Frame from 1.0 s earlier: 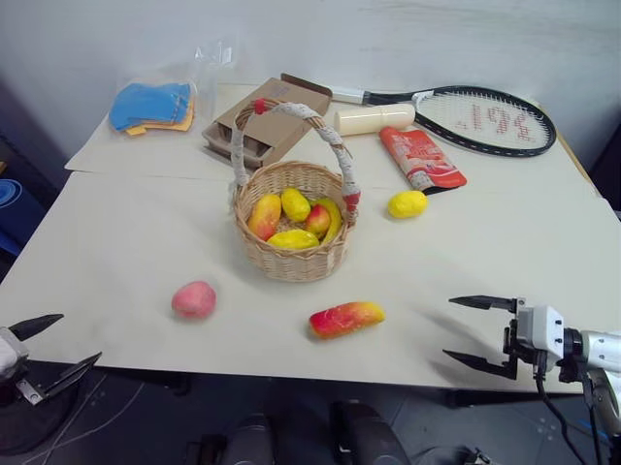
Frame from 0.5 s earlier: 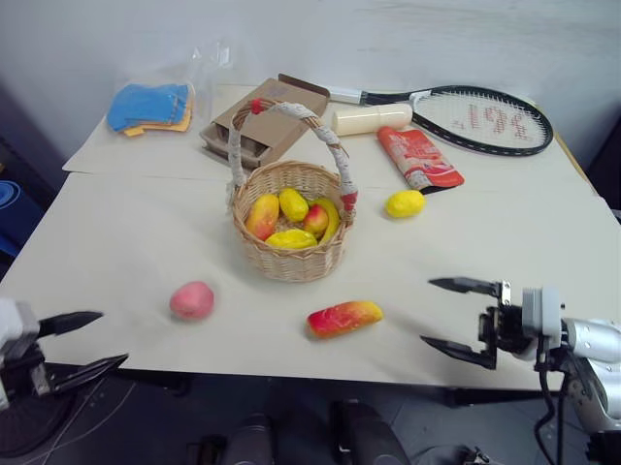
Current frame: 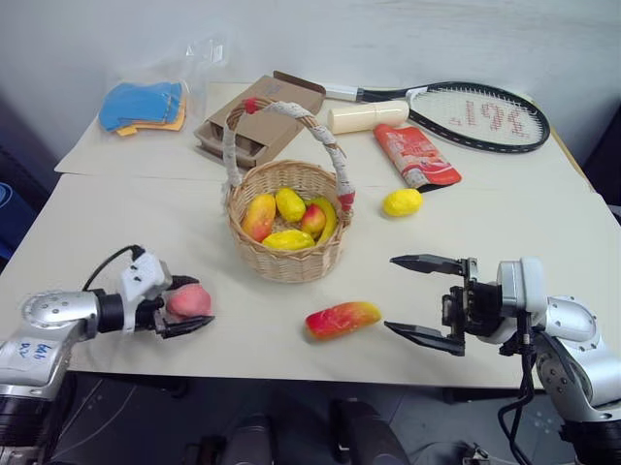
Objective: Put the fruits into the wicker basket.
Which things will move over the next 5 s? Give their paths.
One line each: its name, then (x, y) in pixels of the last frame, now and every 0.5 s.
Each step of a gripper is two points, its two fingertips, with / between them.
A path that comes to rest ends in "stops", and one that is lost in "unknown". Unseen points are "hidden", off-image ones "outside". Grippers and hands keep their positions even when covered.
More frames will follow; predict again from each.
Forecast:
pink peach: (189, 302) (228, 215) (263, 228) (264, 228) (254, 229) (248, 230) (252, 234) (238, 236) (234, 238) (231, 239) (228, 240)
long red-yellow mango: (343, 320) (352, 319) (342, 318) (343, 319) (321, 301) (268, 205) (291, 227) (276, 228) (273, 230) stops
yellow lemon: (402, 202) (415, 206) (400, 201) (402, 202) (395, 200) (390, 197) (390, 200) (375, 195) (372, 197) (373, 189) (374, 189)
wicker basket: (289, 206) (305, 205) (286, 206) (289, 206) (280, 206) (274, 204) (275, 207) (257, 209) (254, 210) (252, 211) (249, 212)
left gripper: (200, 281)/(215, 317) (231, 196)/(252, 231) (264, 169)/(290, 205) (204, 298)/(204, 358) (199, 286)/(210, 343) (175, 248)/(202, 292) (184, 243)/(210, 291) (195, 217)/(222, 266) (211, 223)/(235, 272) (209, 221)/(234, 270) (201, 222)/(226, 269)
right gripper: (390, 260)/(383, 323) (407, 246)/(388, 297) (422, 256)/(405, 305) (331, 295)/(342, 347) (312, 287)/(314, 318) (281, 196)/(269, 229) (353, 236)/(345, 287) (452, 190)/(422, 224) (370, 184)/(354, 211) (372, 174)/(360, 198) (374, 171)/(367, 197)

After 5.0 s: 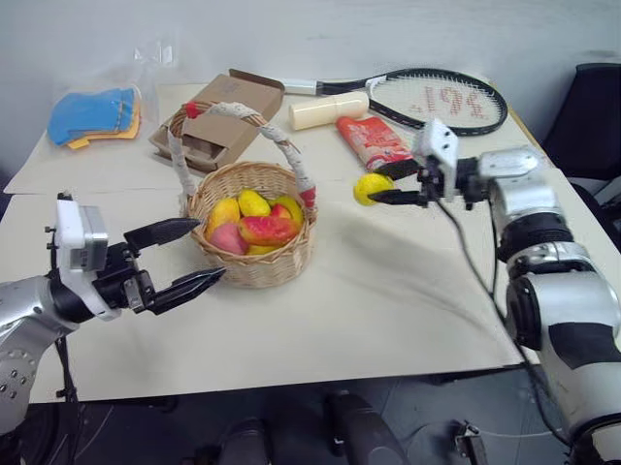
pink peach: (228, 240) (230, 237) (238, 234) (240, 238) (240, 238) (310, 231) (423, 208) (440, 194) (439, 196) (465, 193) (475, 193)
long red-yellow mango: (268, 231) (271, 228) (279, 228) (285, 230) (285, 232) (358, 228) (473, 215) (484, 205) (479, 212) (482, 221) (489, 217)
yellow lemon: (374, 189) (264, 231) (244, 200) (257, 215) (258, 216) (331, 212) (447, 198) (458, 187) (466, 191) (492, 206) (505, 207)
wicker basket: (249, 212) (250, 210) (256, 207) (260, 210) (261, 211) (340, 207) (463, 190) (476, 179) (480, 186) (502, 201) (510, 201)
left gripper: (201, 222)/(226, 269) (174, 249)/(201, 291) (164, 254)/(194, 292) (163, 250)/(194, 290) (164, 240)/(197, 281) (187, 234)/(215, 278) (220, 230)/(238, 275) (248, 221)/(263, 269) (234, 229)/(249, 274) (189, 282)/(210, 326) (190, 278)/(213, 323)
right gripper: (374, 171)/(367, 197) (264, 205)/(263, 245) (244, 179)/(235, 225) (262, 193)/(255, 247) (279, 194)/(275, 217) (367, 187)/(364, 195) (499, 166)/(494, 173) (524, 161)/(514, 173) (536, 177)/(496, 209) (481, 232)/(464, 277) (486, 226)/(465, 268)

